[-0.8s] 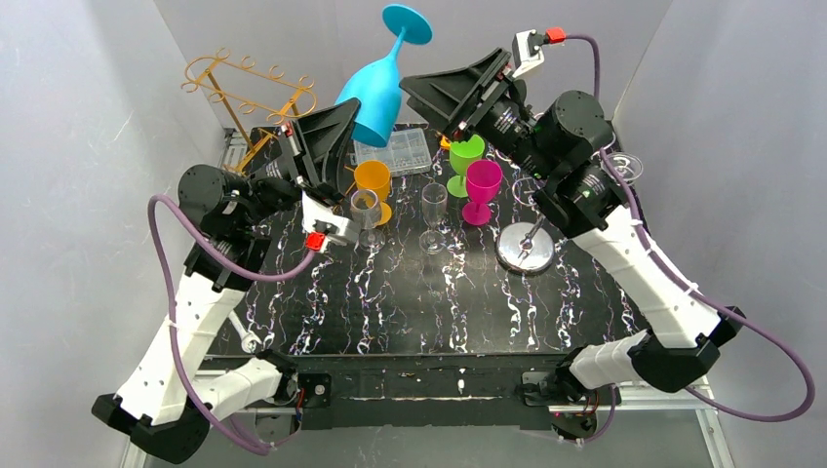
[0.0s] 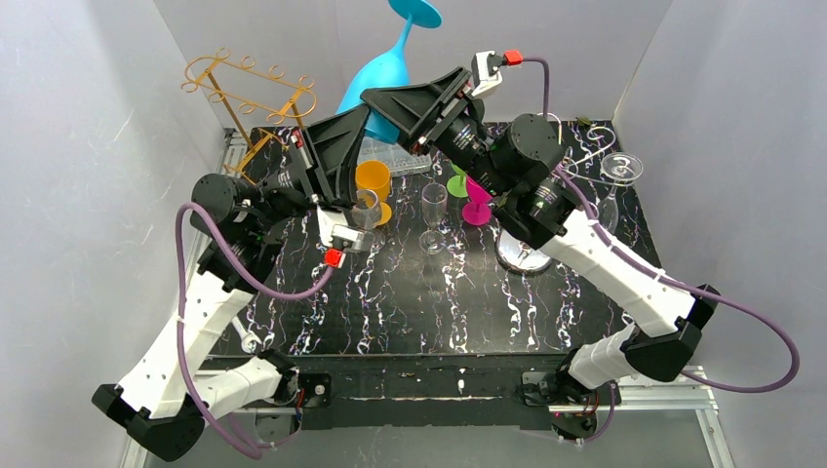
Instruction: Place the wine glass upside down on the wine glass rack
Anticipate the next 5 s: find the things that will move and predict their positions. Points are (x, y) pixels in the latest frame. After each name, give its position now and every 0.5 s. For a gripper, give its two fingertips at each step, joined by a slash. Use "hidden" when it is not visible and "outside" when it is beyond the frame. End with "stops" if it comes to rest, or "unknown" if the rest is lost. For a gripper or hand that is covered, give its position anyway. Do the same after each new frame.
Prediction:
blue plastic wine glass: (385, 75) (445, 118) (506, 160) (556, 206) (577, 230) (577, 239) (581, 240) (520, 244) (478, 254) (471, 253) (506, 250)
robot's left gripper: (369, 114)/(369, 114) (358, 109)/(385, 126) (351, 131)/(378, 164) (363, 163)/(382, 203) (371, 166)/(387, 206) (371, 168)/(389, 213) (373, 173)/(392, 220) (440, 162)/(442, 212) (472, 216)/(469, 230) (462, 213)/(462, 214) (460, 189)/(457, 234)
robot's right gripper: (365, 89)/(370, 109) (359, 99)/(369, 110) (464, 179)/(490, 175) (525, 229)/(558, 228) (547, 248)/(581, 251) (547, 252)/(582, 259) (555, 252)/(590, 262) (496, 264)/(528, 252) (460, 290)/(483, 269) (456, 285)/(478, 264) (478, 273)/(503, 259)

